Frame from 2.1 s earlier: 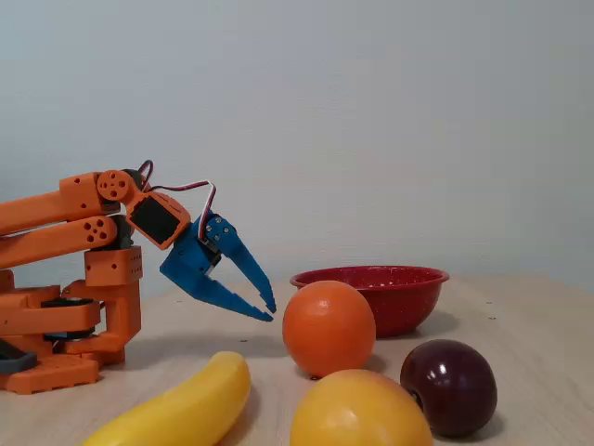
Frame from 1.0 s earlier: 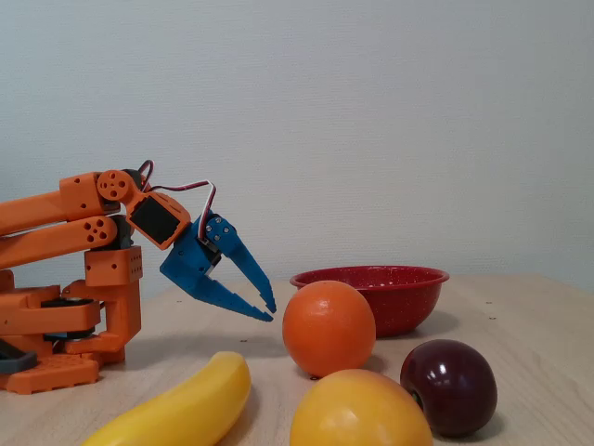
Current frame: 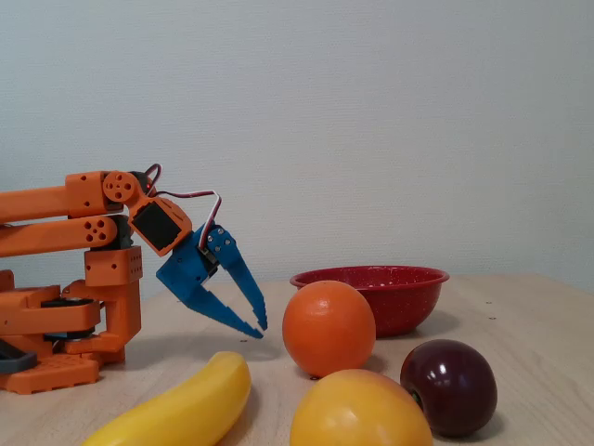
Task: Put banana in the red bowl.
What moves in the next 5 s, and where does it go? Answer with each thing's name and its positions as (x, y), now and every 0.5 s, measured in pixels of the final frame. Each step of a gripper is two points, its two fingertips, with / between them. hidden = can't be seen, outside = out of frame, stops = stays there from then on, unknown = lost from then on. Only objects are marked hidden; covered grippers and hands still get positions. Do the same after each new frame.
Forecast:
gripper: (261, 338)/(261, 338) (263, 299)/(263, 299) (266, 227)/(266, 227) (239, 190)/(240, 190) (229, 206)/(241, 203) (200, 264)/(268, 260) (179, 342)/(260, 344) (160, 385)/(253, 384) (165, 398)/(261, 403) (152, 416)/(241, 429) (160, 436)/outside

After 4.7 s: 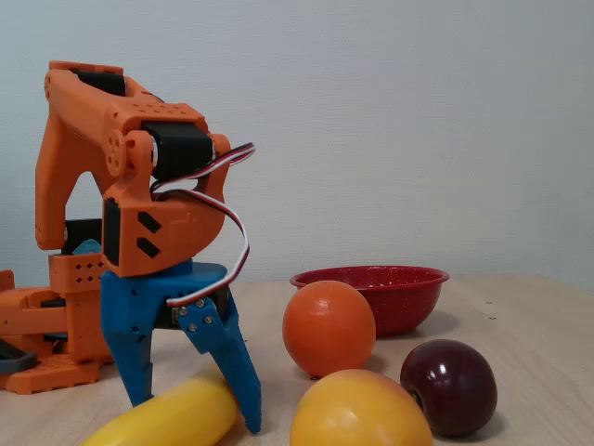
yellow banana: (166, 418) (182, 417) (191, 416) (179, 413) (157, 391) (177, 334) (253, 253) (320, 195) (355, 170) (352, 172) (343, 185)
gripper: (155, 428)/(245, 443) (165, 442)/outside outside (172, 444)/outside (157, 421)/(208, 427) (180, 358)/(235, 359) (261, 269)/(317, 258) (323, 245)/(368, 232) (359, 197)/(388, 181) (356, 195)/(378, 180) (349, 207)/(370, 192)

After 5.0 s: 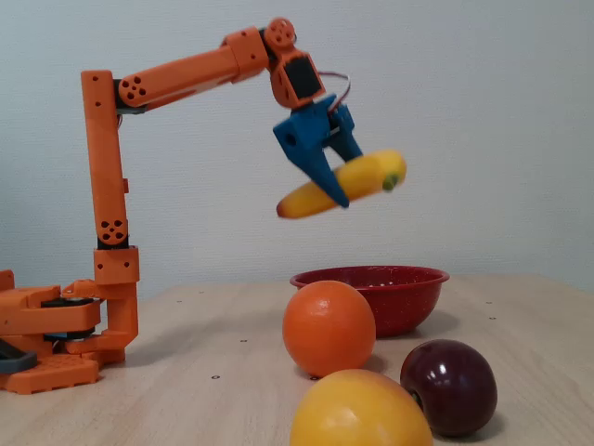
yellow banana: (343, 185) (355, 230) (357, 244) (359, 258) (360, 272) stops
gripper: (349, 207)/(370, 192) (357, 250)/(376, 236) (357, 280)/(377, 267) (357, 283)/(385, 263) (361, 280)/(390, 256) (375, 270)/(386, 259) (377, 240)/(377, 240) (381, 189)/(381, 189) (325, 187)/(325, 187) (267, 245)/(267, 245) (265, 331)/(265, 331)

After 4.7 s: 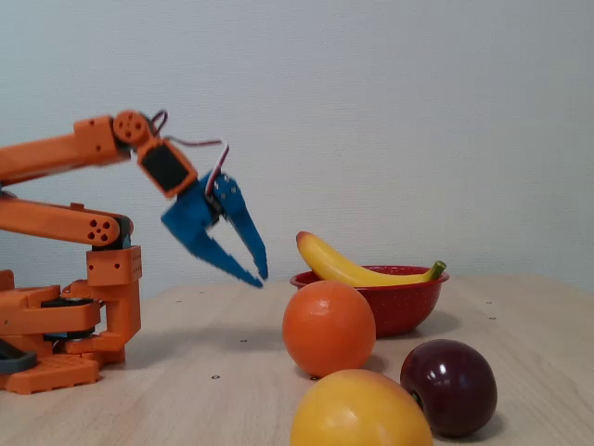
gripper: (263, 280)/(264, 280) (269, 332)/(269, 332) (273, 341)/(274, 341) stops

